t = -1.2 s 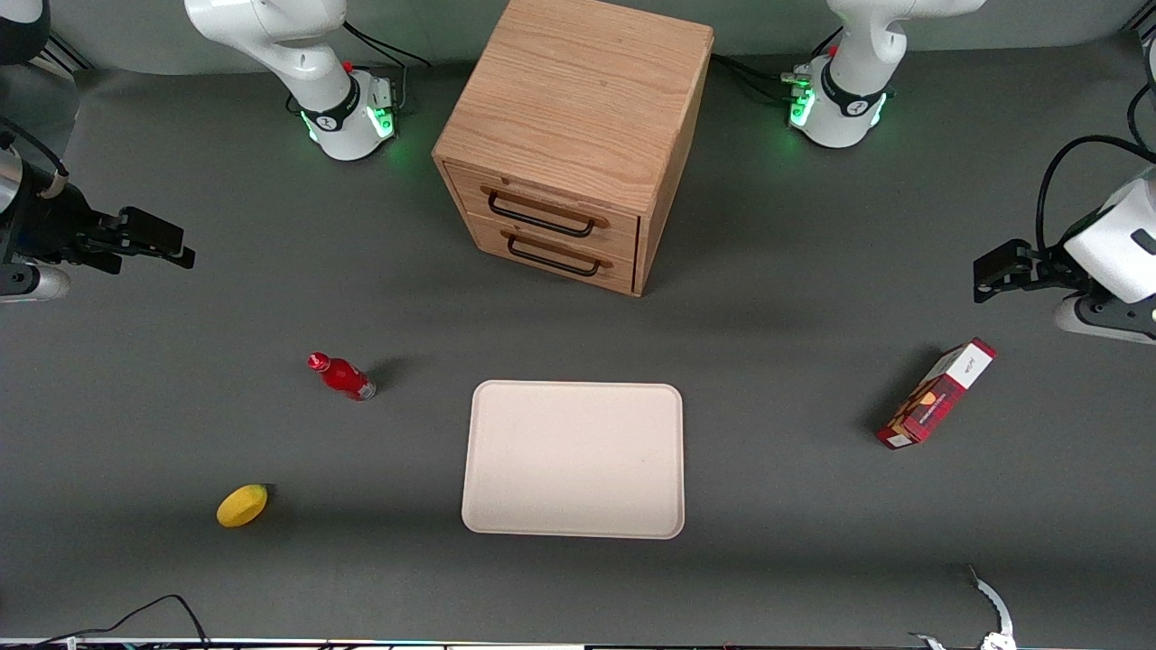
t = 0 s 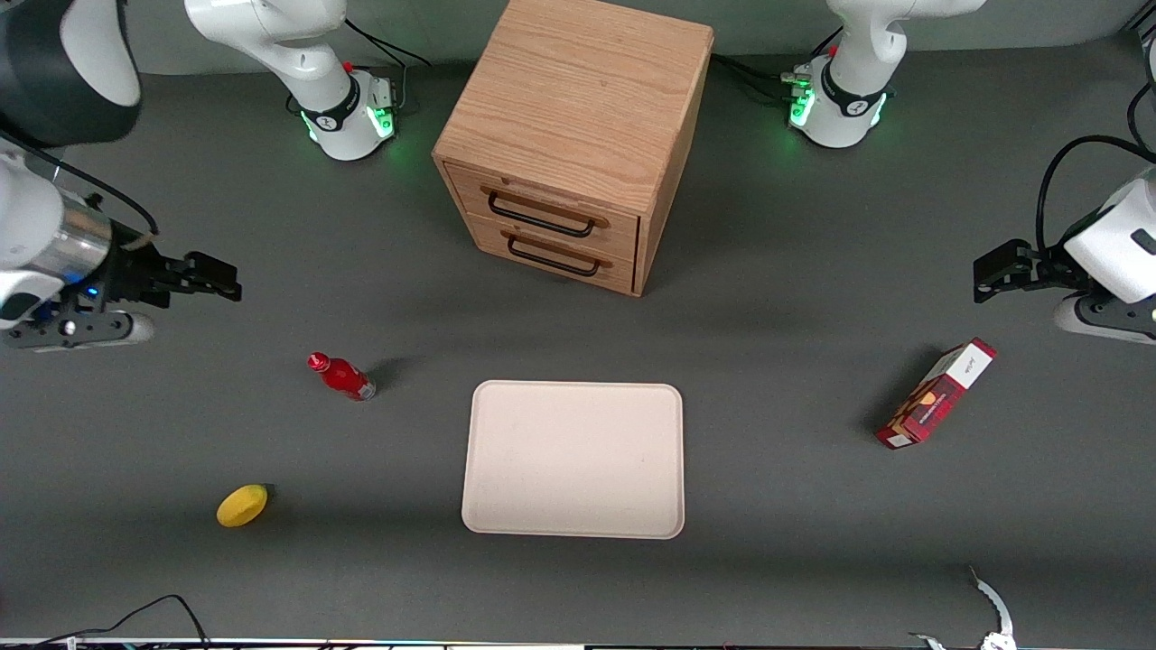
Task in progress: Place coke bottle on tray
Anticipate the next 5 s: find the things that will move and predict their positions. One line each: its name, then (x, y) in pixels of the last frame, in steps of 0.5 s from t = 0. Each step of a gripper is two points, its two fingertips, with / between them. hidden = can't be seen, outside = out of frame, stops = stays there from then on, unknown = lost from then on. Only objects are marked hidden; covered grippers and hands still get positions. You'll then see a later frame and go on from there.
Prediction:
red coke bottle: (343, 377) (343, 377) (343, 377) (343, 377) (343, 377) (343, 377) (342, 377) (306, 364) (264, 340) (279, 328) (366, 372)
gripper: (171, 300)/(237, 294) (222, 333)/(281, 328) (262, 354)/(318, 347) (278, 363)/(331, 355) (289, 372)/(339, 365) (306, 372)/(329, 369) (309, 372)/(326, 370) (276, 363)/(295, 361) (199, 324)/(223, 322) (209, 318)/(233, 315) (347, 358)/(370, 355)

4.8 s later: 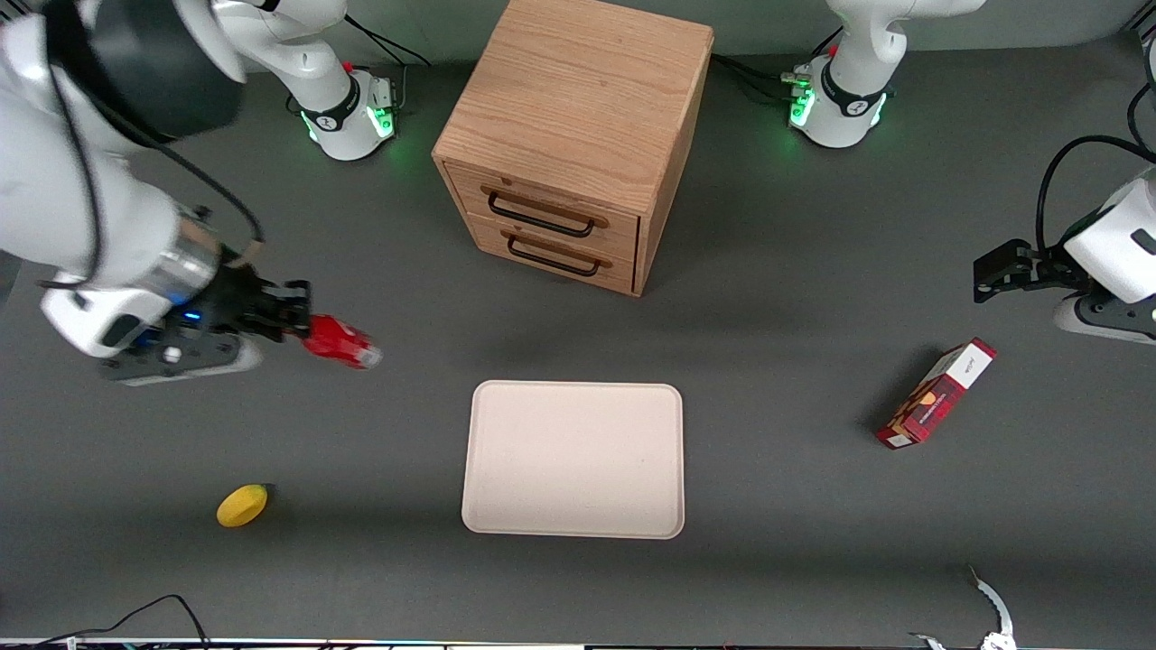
red coke bottle: (334, 341) (411, 415) (458, 463) (473, 477) (478, 482) stops
gripper: (283, 335)/(307, 331) (392, 409)/(413, 407) (425, 466)/(445, 464) (440, 471)/(459, 469) (447, 479)/(466, 477) (442, 482)/(473, 478) (428, 483)/(482, 477) (378, 445)/(442, 437) (267, 359)/(333, 354) (172, 268)/(240, 263) (135, 275)/(209, 269)

